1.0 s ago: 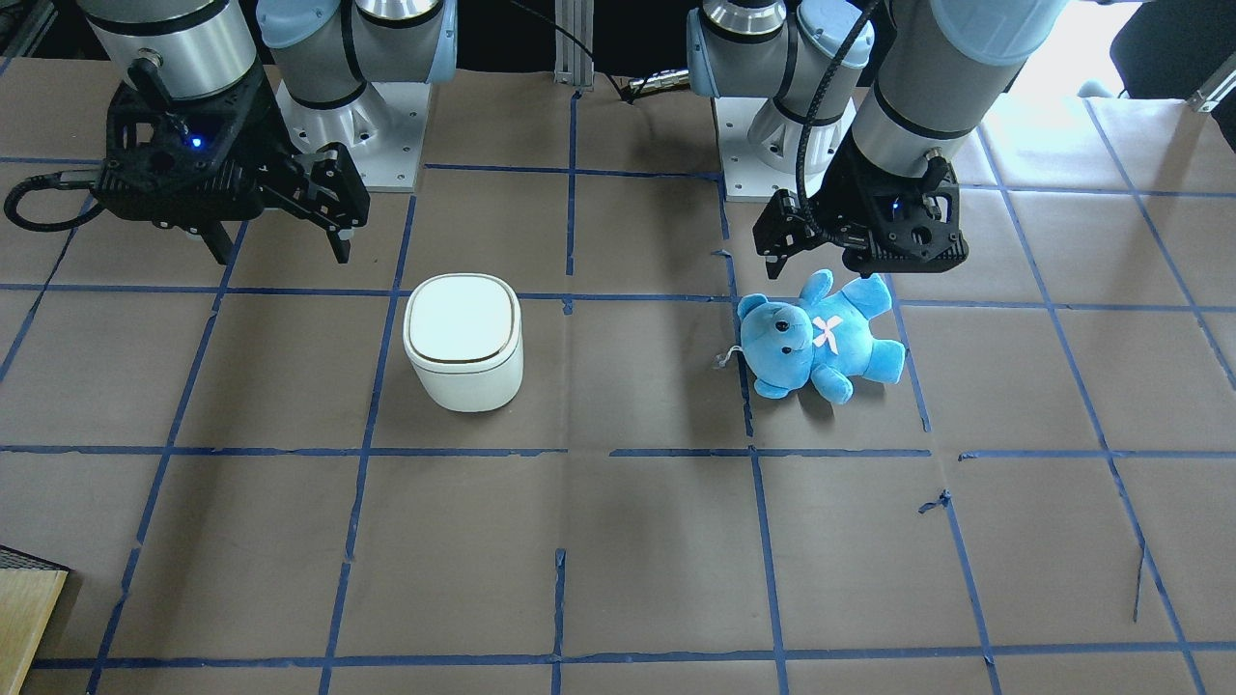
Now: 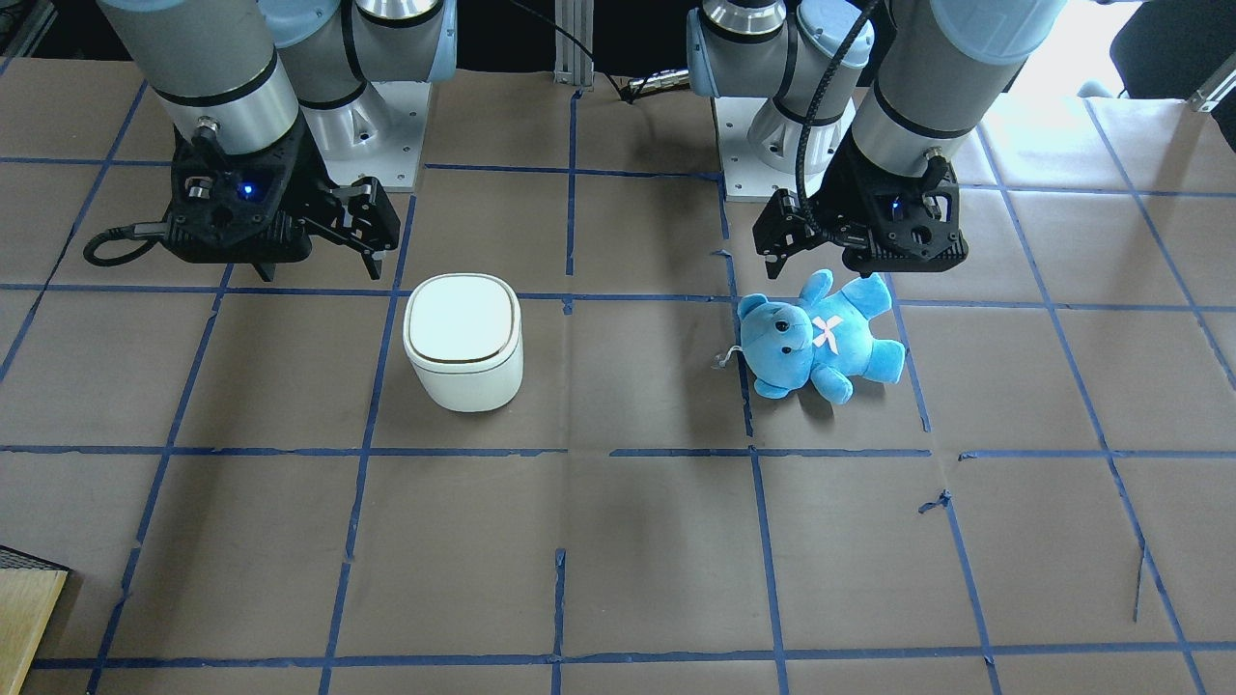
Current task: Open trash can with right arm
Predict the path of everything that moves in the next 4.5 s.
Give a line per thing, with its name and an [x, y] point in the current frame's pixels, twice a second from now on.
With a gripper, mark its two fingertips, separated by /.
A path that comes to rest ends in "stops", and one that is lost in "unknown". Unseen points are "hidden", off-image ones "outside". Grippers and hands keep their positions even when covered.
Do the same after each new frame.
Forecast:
left gripper: [266, 280]/[375, 278] [337, 287]/[410, 286] [408, 293]/[446, 293] [446, 313]/[464, 313] [454, 323]/[468, 323] [450, 321]/[465, 321] [409, 315]/[435, 315] [342, 305]/[385, 306] [272, 291]/[343, 292] [207, 270]/[322, 270]

